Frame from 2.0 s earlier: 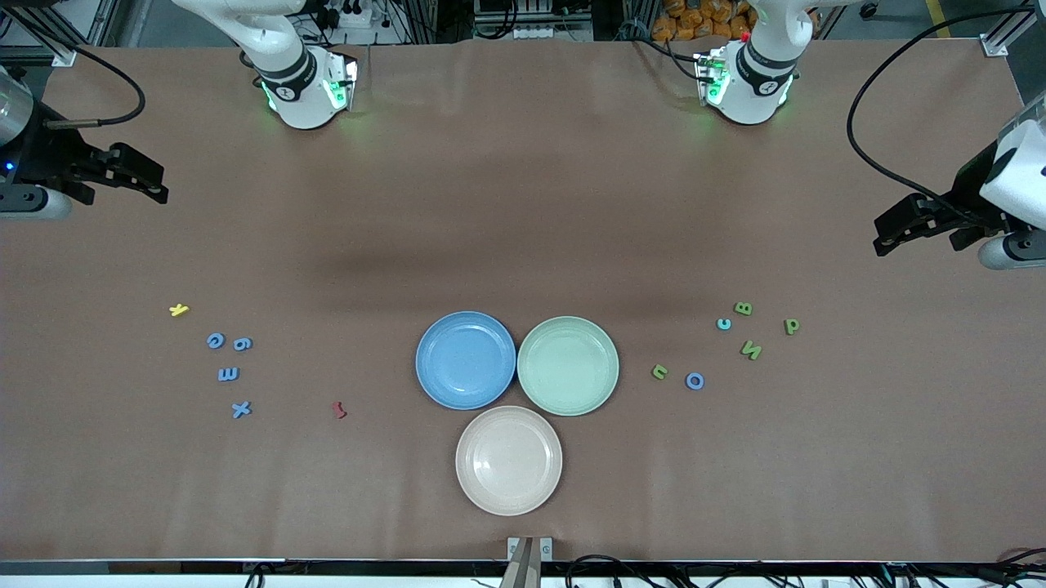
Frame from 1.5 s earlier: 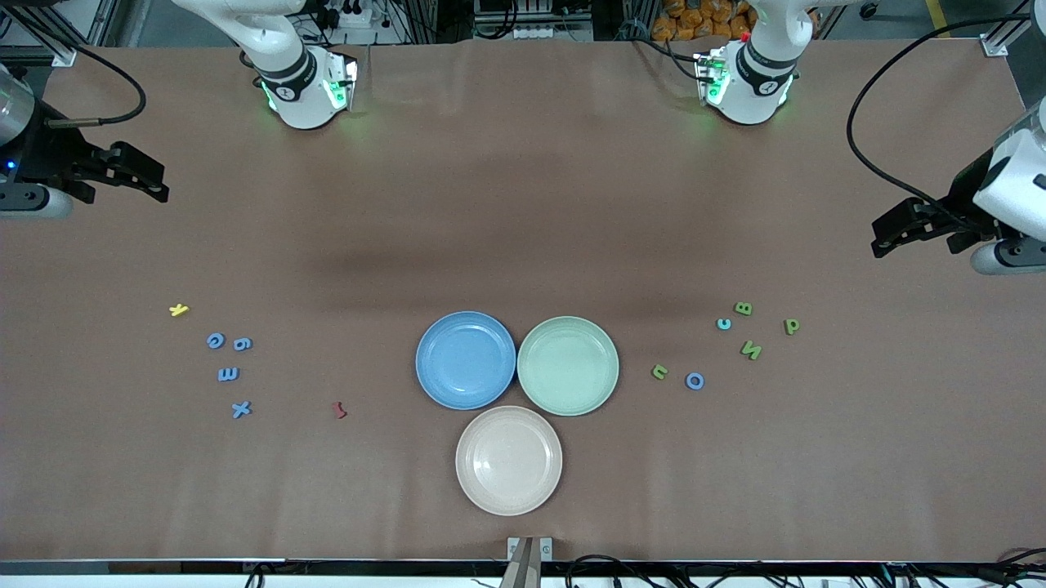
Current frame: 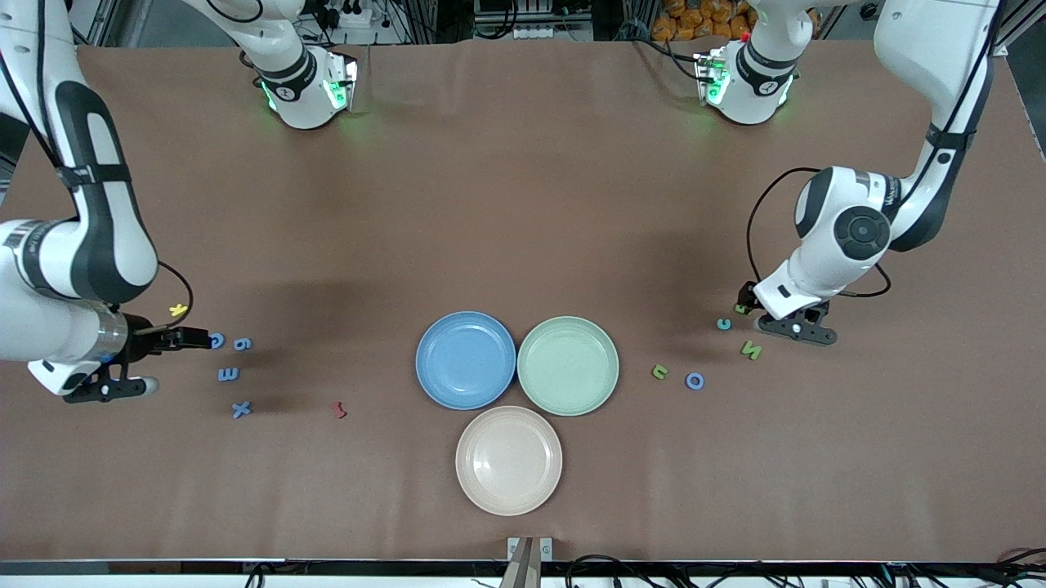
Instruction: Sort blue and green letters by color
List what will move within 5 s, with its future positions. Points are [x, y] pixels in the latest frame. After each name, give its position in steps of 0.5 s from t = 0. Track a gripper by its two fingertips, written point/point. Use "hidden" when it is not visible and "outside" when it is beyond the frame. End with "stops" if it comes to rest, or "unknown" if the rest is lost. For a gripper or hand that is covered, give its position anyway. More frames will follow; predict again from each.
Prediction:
green letter B: [742, 307] hidden hidden hidden hidden hidden hidden [628, 340] [588, 347] hidden [580, 348]
robot's left gripper: [747, 311]/[787, 320] [733, 308]/[767, 318] [727, 306]/[759, 316] [727, 303]/[758, 313] [728, 304]/[755, 312] [735, 308]/[750, 313] [693, 324]/[709, 329] [616, 339]/[632, 345] [570, 342]/[589, 348] [612, 359]/[658, 370] [723, 347]/[769, 365]
robot's right gripper: [162, 350]/[208, 344] [178, 379]/[223, 372] [187, 386]/[231, 380] [203, 383]/[245, 377] [204, 382]/[246, 375] [206, 377]/[247, 370] [217, 379]/[237, 375] [235, 371]/[252, 369] [289, 354]/[307, 356] [358, 339]/[374, 346] [422, 332]/[437, 340]

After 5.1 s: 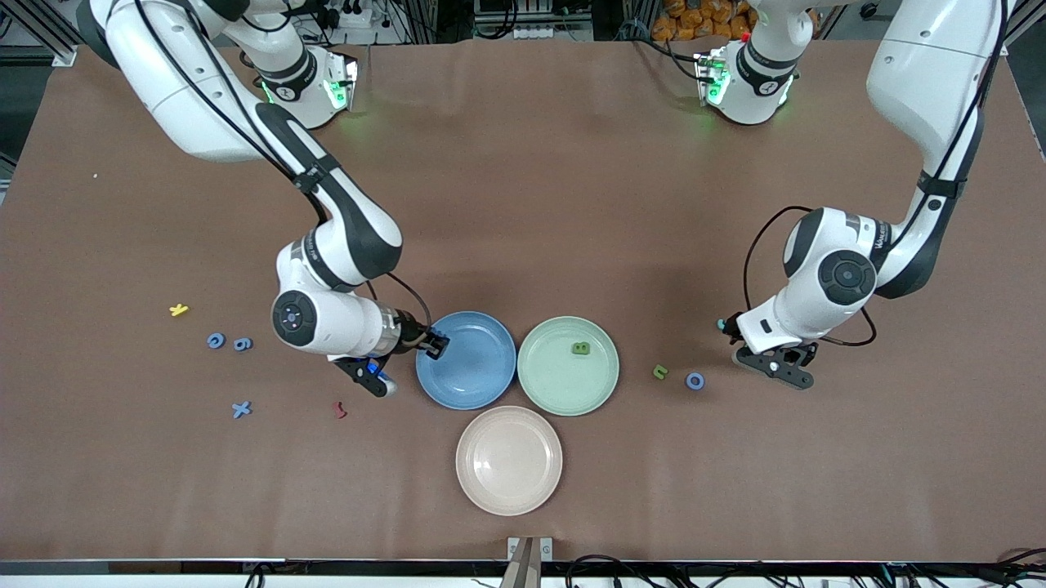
green letter N: hidden hidden [750, 350] hidden hidden hidden hidden hidden [585, 367] stops
robot's left gripper: [733, 342]/[777, 360] [745, 346]/[786, 365] [745, 346]/[785, 365] [744, 345]/[783, 363] [748, 350]/[775, 363] [732, 358]/[747, 364] [635, 352]/[650, 357] [580, 351]/[595, 354] [587, 375]/[629, 381] [652, 384]/[696, 399] [640, 365]/[676, 382]
robot's right gripper: [431, 332]/[446, 341] [432, 339]/[454, 357] [356, 345]/[393, 362] [285, 351]/[329, 356] [241, 342]/[284, 338] [223, 343]/[264, 335] [225, 347]/[266, 338] [225, 346]/[265, 338] [237, 347]/[254, 343] [260, 342]/[276, 340] [328, 336]/[344, 338]

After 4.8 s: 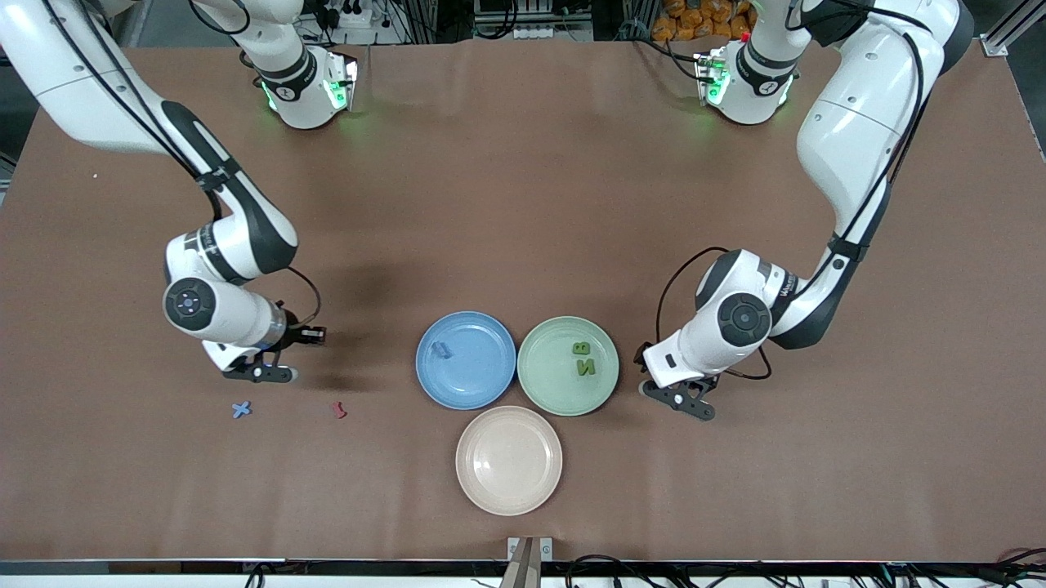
robot's left gripper: [643, 370]/[682, 386] [639, 362]/[668, 378] [640, 361]/[666, 375] [649, 364]/[671, 377] [655, 370]/[666, 376] [634, 374]/[645, 380] [574, 348]/[590, 354] [609, 369]/[654, 382] [713, 374]/[763, 388] [765, 359]/[811, 376] [784, 339]/[826, 353]
robot's right gripper: [301, 339]/[318, 340] [393, 333]/[408, 337] [435, 338]/[450, 346] [404, 339]/[436, 355] [296, 350]/[337, 353] [244, 351]/[287, 348] [189, 343]/[232, 334] [185, 344]/[227, 336] [189, 343]/[230, 336] [196, 342]/[232, 337] [211, 343]/[227, 341]

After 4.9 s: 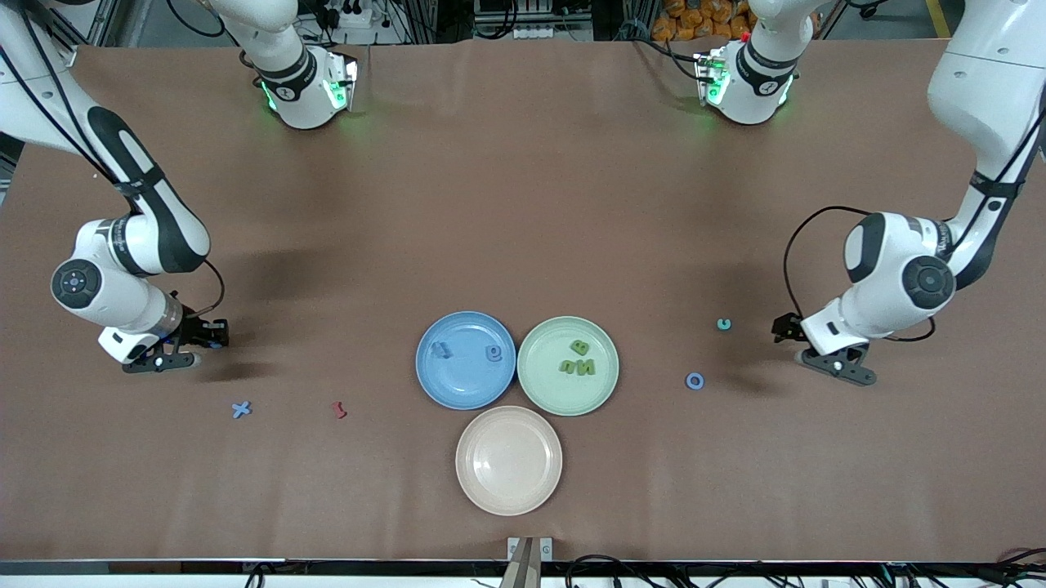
round blue letter G: [216, 340] hidden hidden hidden [474, 361] stops
robot's left gripper: [777, 341]/[820, 356] [783, 330]/[822, 336] [782, 328]/[815, 331] [780, 324]/[805, 325] [784, 324]/[802, 325] [788, 326]/[801, 327] [772, 348]/[786, 351] [671, 342]/[684, 345] [591, 342]/[604, 343] [583, 353]/[595, 354] [576, 353]/[602, 356]
robot's right gripper: [209, 343]/[225, 341] [252, 337]/[268, 338] [370, 327]/[383, 334] [429, 329]/[444, 342] [407, 328]/[438, 355] [309, 343]/[350, 354] [240, 373]/[285, 368] [222, 400]/[264, 394] [213, 415]/[256, 408] [219, 413]/[261, 406] [229, 415]/[253, 410]

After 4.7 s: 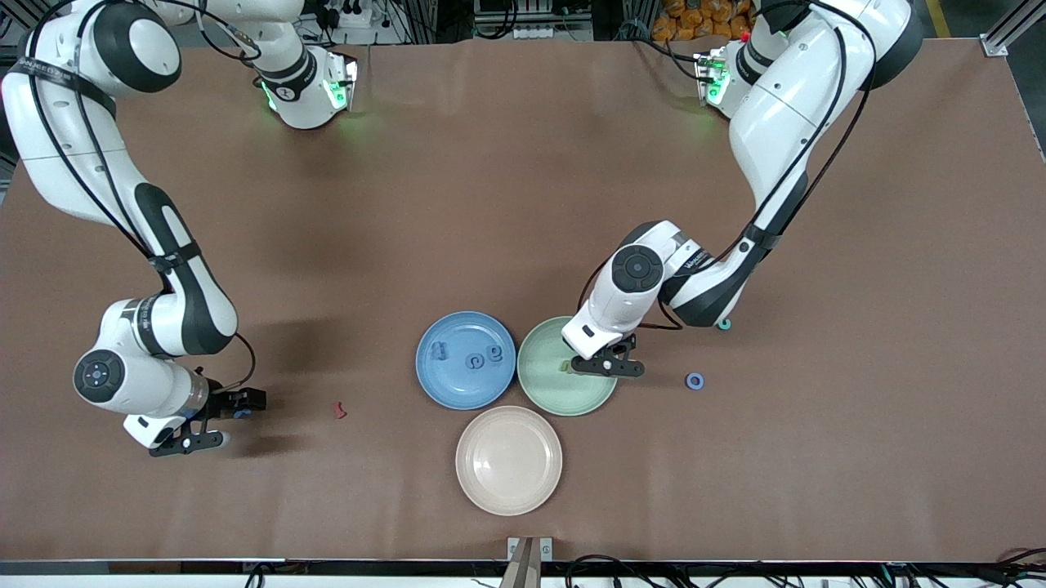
blue letter X: [240, 408] hidden hidden hidden [412, 353] [481, 343] stops
robot's left gripper: [582, 353]/[595, 354] [572, 357]/[608, 361] [614, 380]/[666, 384] [736, 349]/[802, 346] [827, 307]/[902, 306] [875, 253]/[955, 255] [894, 233]/[974, 232] stops
robot's right gripper: [220, 413]/[261, 406] [232, 415]/[248, 412] [264, 397]/[279, 396] [345, 364]/[358, 368] [453, 341]/[465, 350] [435, 342]/[464, 366] [349, 352]/[389, 368] [286, 349]/[333, 355] [215, 329]/[265, 328] [185, 302]/[238, 301] [117, 268]/[180, 265]

